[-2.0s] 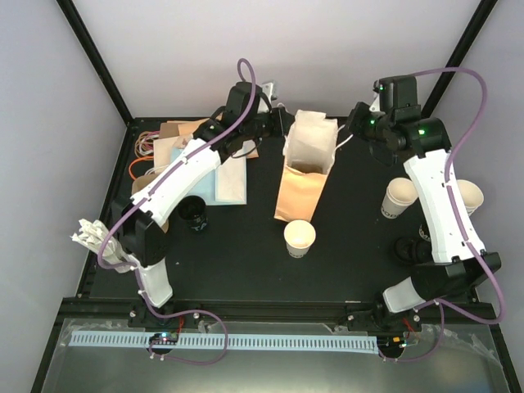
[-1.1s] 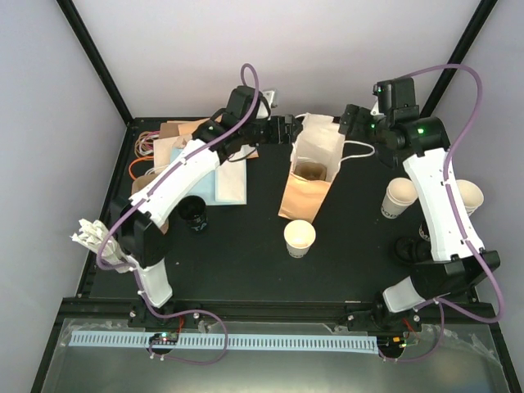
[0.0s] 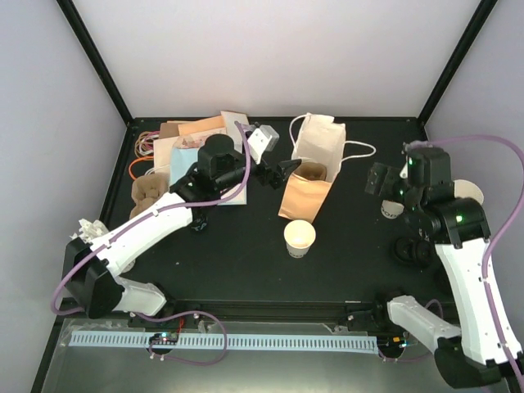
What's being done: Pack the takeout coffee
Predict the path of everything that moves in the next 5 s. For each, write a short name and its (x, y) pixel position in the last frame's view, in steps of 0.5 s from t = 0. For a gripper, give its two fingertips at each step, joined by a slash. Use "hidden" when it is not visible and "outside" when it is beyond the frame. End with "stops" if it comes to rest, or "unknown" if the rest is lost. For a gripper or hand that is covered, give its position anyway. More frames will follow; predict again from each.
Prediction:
left gripper: (301, 161)/(293, 169) (309, 160)/(301, 168) (316, 159)/(308, 167) (310, 164)/(302, 172) (305, 169)/(296, 177) (311, 147)/(303, 155) (318, 121)/(310, 129) (321, 103)/(314, 110) (316, 103)/(310, 111) (310, 109)/(304, 117) (316, 96)/(310, 102)
right gripper: (369, 175)/(367, 191) (370, 203)/(373, 217) (371, 231)/(380, 243) (373, 239)/(383, 251) stops

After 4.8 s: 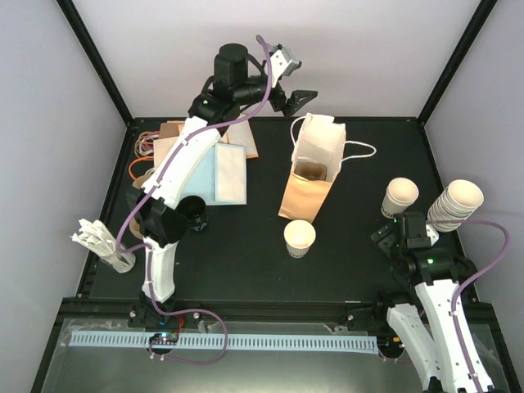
black cup lid: hidden hidden hidden hidden hidden hidden (407, 250) (407, 250) (407, 249) (406, 247) (401, 241)
stack of black lids: hidden hidden hidden hidden hidden hidden (409, 252) (409, 252) (408, 251) (408, 249) (403, 242)
left gripper: (318, 93)/(311, 99) (314, 102)/(307, 109) (306, 113)/(300, 120) (309, 118)/(301, 125) (311, 123)/(303, 130) (305, 130)/(297, 137) (288, 142)/(280, 150) (274, 152)/(267, 160) (270, 160)/(264, 168) (269, 167)/(263, 175) (269, 170)/(263, 179)
right gripper: (371, 237)/(382, 249) (369, 236)/(381, 248) (368, 237)/(380, 248) (368, 237)/(380, 248) (368, 237)/(380, 248) (370, 237)/(382, 249) (386, 230)/(396, 243) (398, 223)/(408, 238) (402, 225)/(410, 241) (403, 231)/(408, 249) (399, 234)/(405, 252)

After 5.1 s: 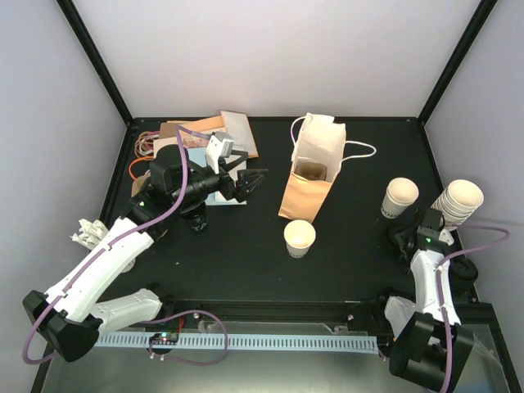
black cup lid: (399, 237) (391, 235) (387, 235) (385, 237) (384, 238) (384, 237) (383, 236) (370, 236) (357, 236) (335, 235) (307, 233)
left gripper: (269, 170)/(263, 179) (269, 171)/(263, 179) (267, 175)/(261, 182) (264, 180)/(259, 187) (263, 186)/(258, 194) (263, 187)/(258, 195) (264, 188)/(259, 196) (265, 191)/(260, 199) (265, 194)/(261, 202) (267, 200)/(263, 207) (269, 208)/(264, 215)
right gripper: (396, 235)/(404, 251) (380, 232)/(390, 250) (369, 229)/(382, 246) (363, 225)/(378, 241) (369, 224)/(380, 241) (371, 224)/(380, 242) (372, 225)/(380, 243) (364, 223)/(368, 243) (355, 220)/(356, 243) (334, 218)/(334, 242) (300, 218)/(305, 239)

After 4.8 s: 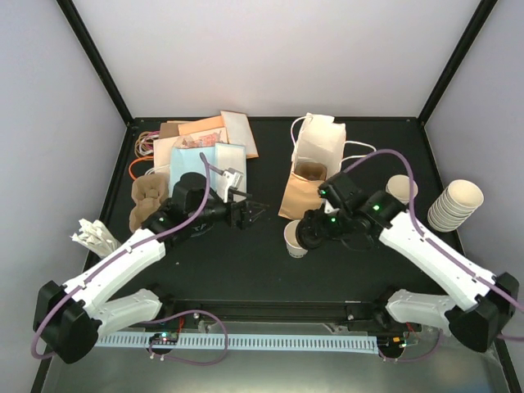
left gripper: (269, 206)/(264, 213) (269, 212)/(264, 219) (269, 215)/(264, 221) (269, 218)/(264, 224) stops
right gripper: (305, 218)/(306, 240) (290, 219)/(302, 238) (287, 223)/(301, 241) (285, 226)/(299, 244) (282, 228)/(297, 245) (278, 228)/(293, 244) (278, 227)/(292, 243) (279, 225)/(293, 242) (281, 224)/(294, 241) stops

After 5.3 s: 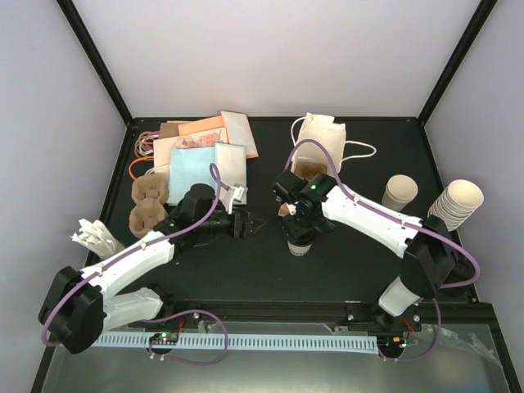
white paper coffee cup: (300, 239) (300, 239) (300, 239) (297, 240) (293, 240) (291, 240) (286, 241) (285, 244) (286, 247) stops
black cup lid: (301, 233) (301, 233) (301, 233) (298, 234) (294, 234) (291, 233) (287, 235) (286, 238) (287, 240) stops
left gripper: (269, 220)/(264, 226) (272, 222)/(267, 227) (276, 224)/(272, 229) (280, 224)/(275, 229) (282, 224)/(278, 230) (283, 224)/(280, 232) (284, 225)/(280, 233) (285, 229)/(280, 237) (287, 232)/(280, 242) stops
right gripper: (283, 223)/(296, 240) (284, 224)/(296, 242) (283, 227)/(295, 245) (281, 230)/(291, 248) (278, 233)/(287, 251) (278, 235)/(286, 252) (275, 237)/(283, 255) (273, 240)/(282, 258) (273, 242)/(284, 261) (275, 240)/(287, 261) (290, 244)/(294, 260)

